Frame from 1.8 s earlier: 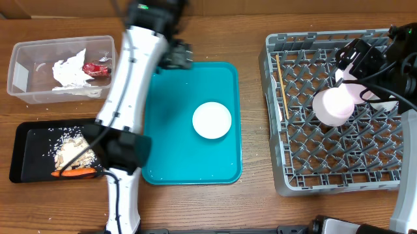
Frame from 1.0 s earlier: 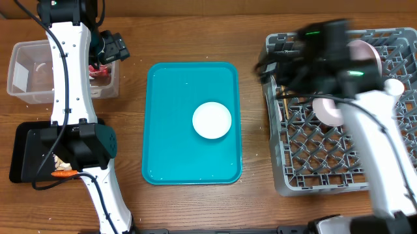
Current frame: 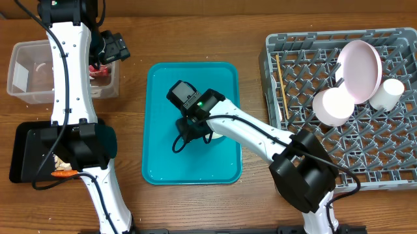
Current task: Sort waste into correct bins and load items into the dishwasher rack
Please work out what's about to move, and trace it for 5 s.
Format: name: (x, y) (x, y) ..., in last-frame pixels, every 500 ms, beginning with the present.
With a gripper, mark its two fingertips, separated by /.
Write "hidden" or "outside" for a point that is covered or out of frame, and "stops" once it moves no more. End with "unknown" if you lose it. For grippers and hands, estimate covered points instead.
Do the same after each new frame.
white bowl: (212, 120) (212, 120) (212, 121) (213, 124) (242, 125) (289, 124) (335, 124) (340, 126) (335, 129) (335, 136) (340, 146)
robot's right gripper: (186, 134)/(201, 128) (187, 131)/(198, 126) (192, 133)/(202, 129) (197, 134)/(202, 132) (200, 129)/(200, 129) (256, 109)/(256, 109) (336, 117)/(336, 117) (326, 118)/(326, 118) (339, 123)/(339, 123) (343, 124)/(343, 125) (357, 134)/(357, 140)

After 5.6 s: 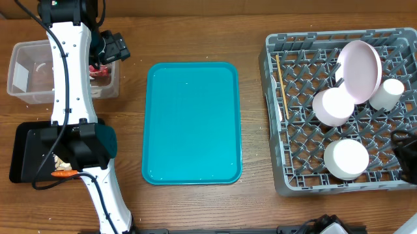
robot's right gripper: (393, 141)/(400, 153) (372, 143)/(377, 150) (286, 114)/(305, 123) (210, 119)/(231, 120) (204, 107)/(233, 107) (215, 100)/(245, 101) stops

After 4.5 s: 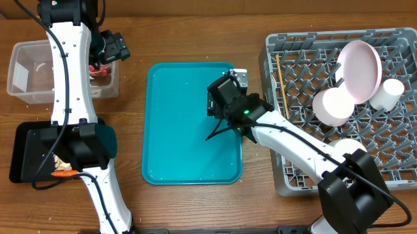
robot's left gripper: (90, 72)/(122, 59) (90, 72)/(122, 59) (103, 73)/(134, 57) (113, 72)/(144, 58) (145, 81)/(176, 74) stops
robot's right gripper: (215, 99)/(246, 100) (215, 99)/(246, 100) (215, 99)/(246, 100) (215, 99)/(246, 100) (215, 99)/(246, 100) (215, 99)/(246, 100) (215, 99)/(246, 100) (217, 101)/(248, 102) (258, 78)/(293, 86) (302, 92)/(330, 103) (305, 118)/(336, 122)

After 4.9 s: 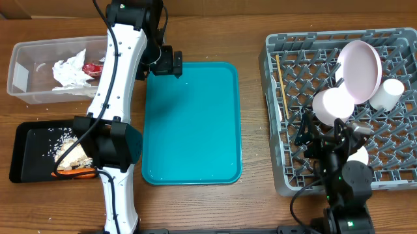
robot's left gripper: (146, 78)/(178, 75) (146, 78)/(178, 75) (146, 78)/(178, 75) (146, 78)/(178, 75) (146, 78)/(178, 75) (146, 78)/(179, 75) (143, 83)/(179, 82) (135, 95)/(170, 94) (124, 121)/(158, 124) (105, 133)/(141, 133) (103, 138)/(138, 136)
robot's right gripper: (305, 115)/(336, 120) (306, 126)/(340, 127) (310, 127)/(344, 129) (307, 131)/(342, 132) stops

